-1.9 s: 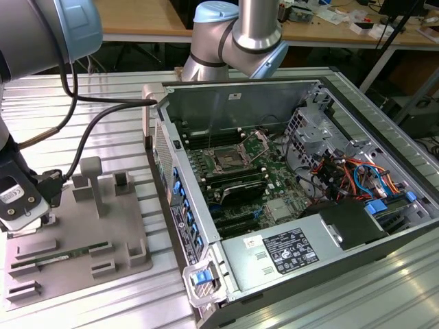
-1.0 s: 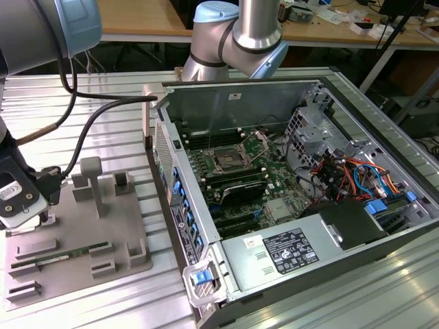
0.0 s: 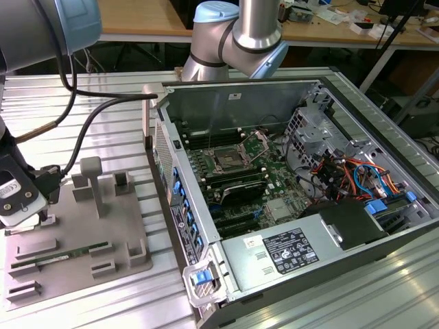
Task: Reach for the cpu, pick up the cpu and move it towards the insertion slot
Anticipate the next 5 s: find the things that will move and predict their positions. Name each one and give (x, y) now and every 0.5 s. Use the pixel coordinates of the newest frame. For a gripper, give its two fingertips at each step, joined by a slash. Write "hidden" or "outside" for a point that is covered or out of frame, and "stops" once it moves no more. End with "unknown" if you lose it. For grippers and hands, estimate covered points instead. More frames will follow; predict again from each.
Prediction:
cpu chip: (20, 228) (19, 227) (18, 227) (18, 226) (17, 226) (17, 225) (16, 225) (16, 224) stops

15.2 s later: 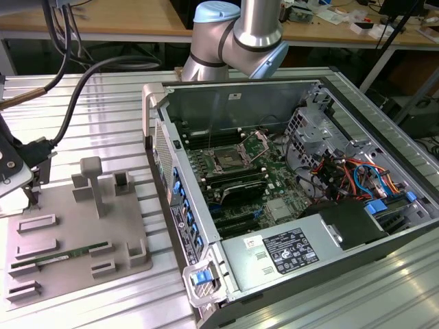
cpu chip: (7, 212) (7, 212) (6, 211) (6, 211) (6, 210) (5, 209) (4, 208) (3, 207) (3, 205) stops
gripper: (37, 205)/(1, 213) (37, 205)/(1, 212) (37, 205)/(0, 212) (36, 204)/outside (36, 204)/outside (36, 203)/outside (35, 202)/outside (34, 201)/outside (34, 200)/outside (33, 198)/outside (32, 197)/outside

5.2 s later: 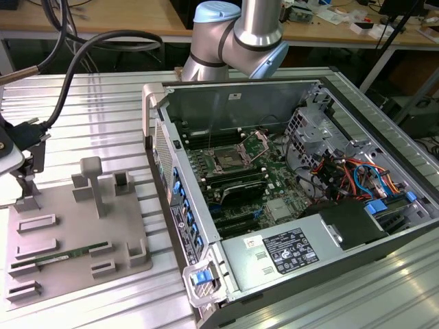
cpu chip: (1, 202) (1, 200) (1, 198) (0, 197) (0, 196) (0, 196) (0, 195) (0, 195) (0, 194) stops
gripper: (31, 196)/outside (30, 195)/outside (30, 194)/outside (29, 193)/outside (29, 192)/outside (29, 192)/outside (29, 192)/outside (28, 191)/outside stops

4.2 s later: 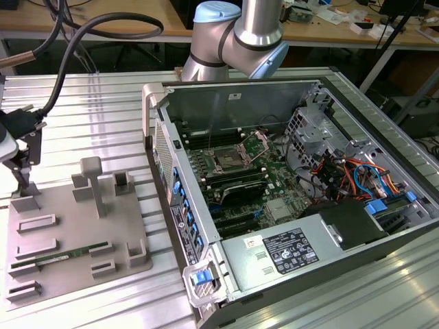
gripper: (28, 191)/outside (27, 190)/outside (26, 188)/outside (25, 186)/outside (23, 183)/outside (22, 182)/outside (21, 179)/outside (19, 177)/outside (17, 174)/outside (15, 171)/outside (13, 168)/outside

